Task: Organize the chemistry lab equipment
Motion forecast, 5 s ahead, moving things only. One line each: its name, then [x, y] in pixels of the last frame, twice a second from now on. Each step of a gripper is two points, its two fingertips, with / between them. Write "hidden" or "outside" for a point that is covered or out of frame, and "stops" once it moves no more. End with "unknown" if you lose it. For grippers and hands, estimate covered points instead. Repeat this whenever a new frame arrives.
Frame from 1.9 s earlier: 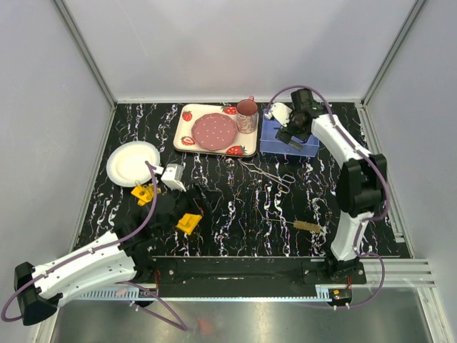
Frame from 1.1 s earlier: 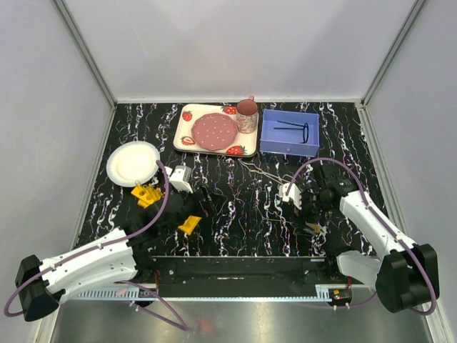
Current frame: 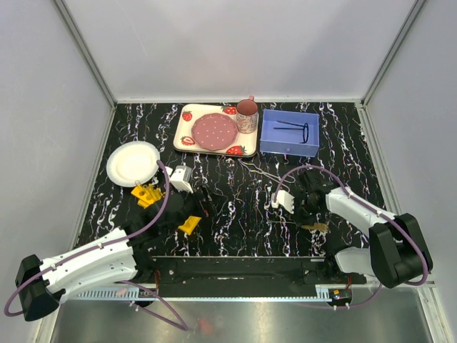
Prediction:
test tube brush with tan bristles: [300, 225] [297, 197] [293, 165] [295, 142] [296, 127] [295, 128] [294, 129] [290, 133] [287, 139] stops
robot's right gripper: [298, 224]/[298, 224] [293, 197]/[293, 197] [292, 164]/[292, 164] [296, 134]/[296, 134] [298, 125]/[298, 125] [297, 128]/[297, 128] [296, 132]/[296, 129] [292, 135]/[295, 127] [277, 147]/[286, 130] [263, 165]/[274, 155] [267, 174]/[279, 163]

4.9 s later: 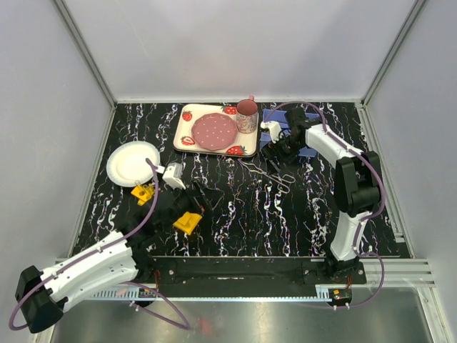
metal crucible tongs: [268, 176] [268, 176] [268, 176] [268, 176] [268, 176] [268, 176] [271, 171] [271, 180] [272, 191] [273, 203] [272, 207]
robot's left gripper: [206, 192]/[223, 192] [223, 187]/[240, 181] [231, 172]/[245, 163] [232, 166]/[239, 157] [236, 161]/[240, 155] [239, 160]/[241, 157] [242, 159]/[242, 159] [244, 166]/[244, 166] [242, 170]/[242, 170] [245, 175]/[245, 175] [244, 178]/[244, 178]
robot's right gripper: [269, 174]/[281, 163] [269, 179]/[280, 165] [278, 181]/[287, 167] [281, 177]/[289, 164] [281, 177]/[289, 164] [284, 176]/[292, 163] [284, 176]/[292, 162] [285, 179]/[293, 165] [284, 180]/[291, 169] [276, 186]/[283, 177] [265, 204]/[269, 198]

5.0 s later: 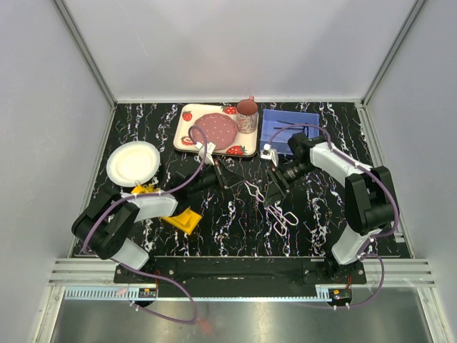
metal crucible tongs: [272, 207] [272, 202] [287, 166] [300, 130] [300, 121] [297, 120] [294, 123] [291, 125] [286, 132] [283, 136] [283, 136]
robot's left gripper: [244, 178]/[244, 178] [241, 174]/[242, 174] [209, 159]/[226, 159] [195, 163]/[212, 163] [192, 170]/[210, 171] [192, 174]/[209, 175] [191, 176]/[209, 177] [190, 176]/[208, 177] [190, 178]/[208, 179] [189, 180]/[206, 180] [166, 152]/[188, 155]
robot's right gripper: [264, 205]/[268, 200] [262, 206]/[262, 206] [278, 174]/[278, 174] [299, 133]/[299, 133] [299, 125]/[299, 125] [295, 121]/[295, 120] [290, 125]/[290, 125] [286, 127]/[286, 127] [289, 138]/[289, 137] [291, 129]/[295, 119] [313, 116]/[337, 106]

